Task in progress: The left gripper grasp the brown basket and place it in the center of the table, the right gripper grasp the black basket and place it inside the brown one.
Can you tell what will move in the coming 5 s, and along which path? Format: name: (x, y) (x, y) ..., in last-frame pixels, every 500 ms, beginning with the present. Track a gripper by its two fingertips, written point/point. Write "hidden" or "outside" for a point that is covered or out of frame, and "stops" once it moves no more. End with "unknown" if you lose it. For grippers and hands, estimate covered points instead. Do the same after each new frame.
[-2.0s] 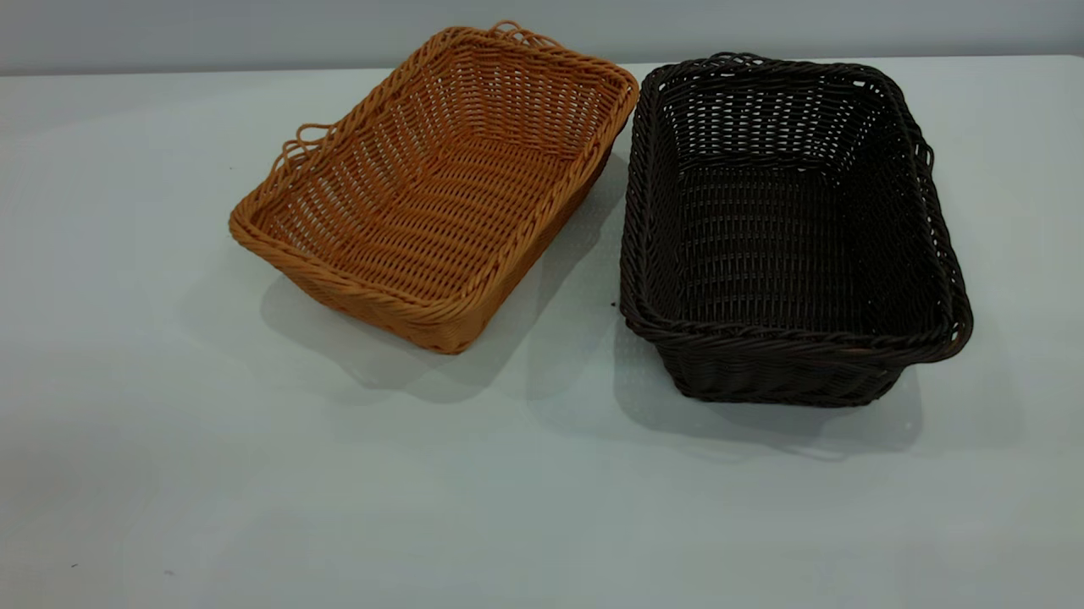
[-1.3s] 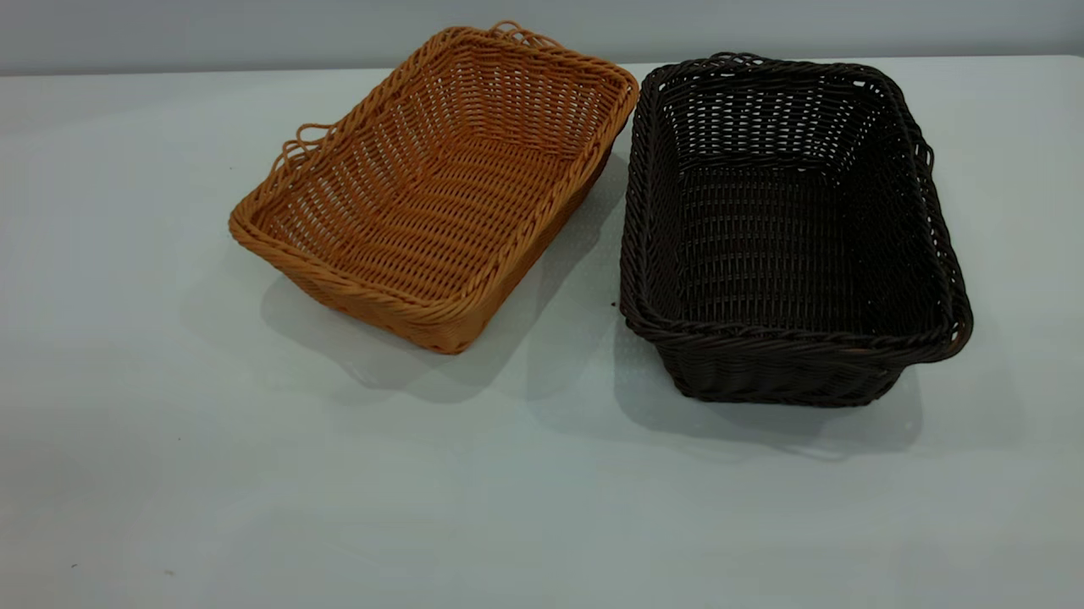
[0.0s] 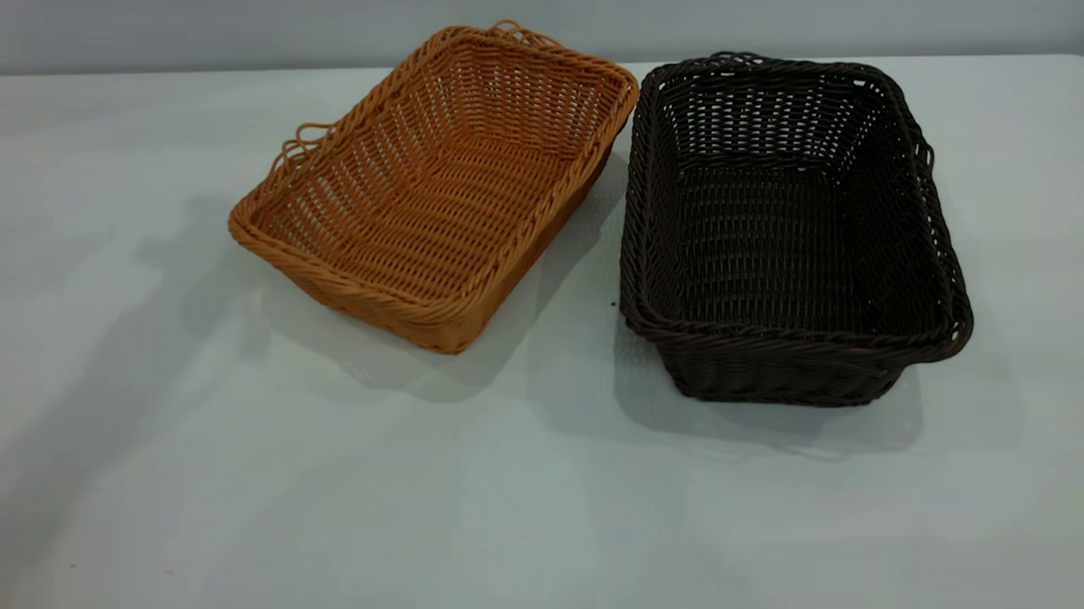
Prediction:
brown wicker basket: (439, 189) (439, 189) (440, 187) (447, 168) (416, 98) (380, 40) (361, 25) (354, 91) (424, 228) (487, 306) (488, 294)
black wicker basket: (789, 230) (789, 230) (789, 230) (789, 230) (796, 216) (793, 202) (747, 207) (823, 134) (884, 106) (881, 106) (872, 71)
robot's left gripper: outside (310, 49)/(366, 62) (348, 140)/(397, 156) (381, 146)/(390, 148) (337, 14)/(346, 18) outside outside outside (474, 161)/(474, 169) (524, 192)/(525, 227) outside/(428, 3)
robot's right gripper: outside outside (908, 160)/(984, 237) (698, 307)/(761, 389) (697, 308)/(757, 376) (847, 294)/(889, 338) (869, 297)/(878, 306) (1012, 139)/(1019, 148) outside outside (1075, 74)/(1082, 83)

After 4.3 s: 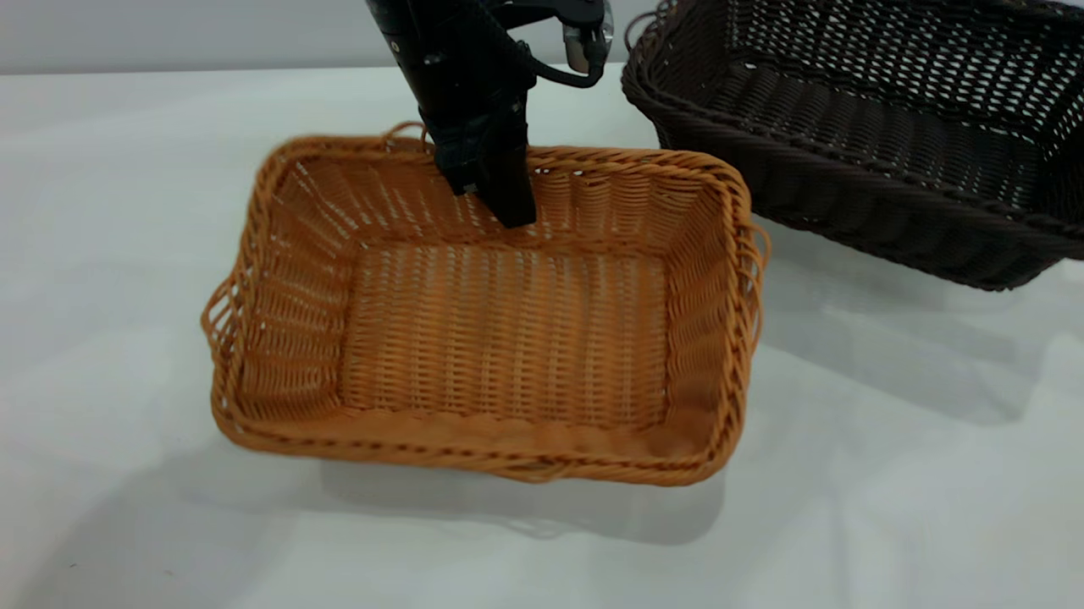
brown wicker basket: (486, 311) (487, 300) (488, 294) stops
black wicker basket: (884, 122) (876, 87) (687, 122) (504, 191) (484, 221) (487, 236) stops
robot's left gripper: (522, 200)/(521, 219) (490, 78)/(509, 111) outside outside outside outside outside outside outside outside outside
robot's right gripper: outside outside (905, 96)/(913, 104) (699, 153)/(708, 159) (696, 188)/(707, 194) (682, 137)/(736, 167) outside outside outside outside outside

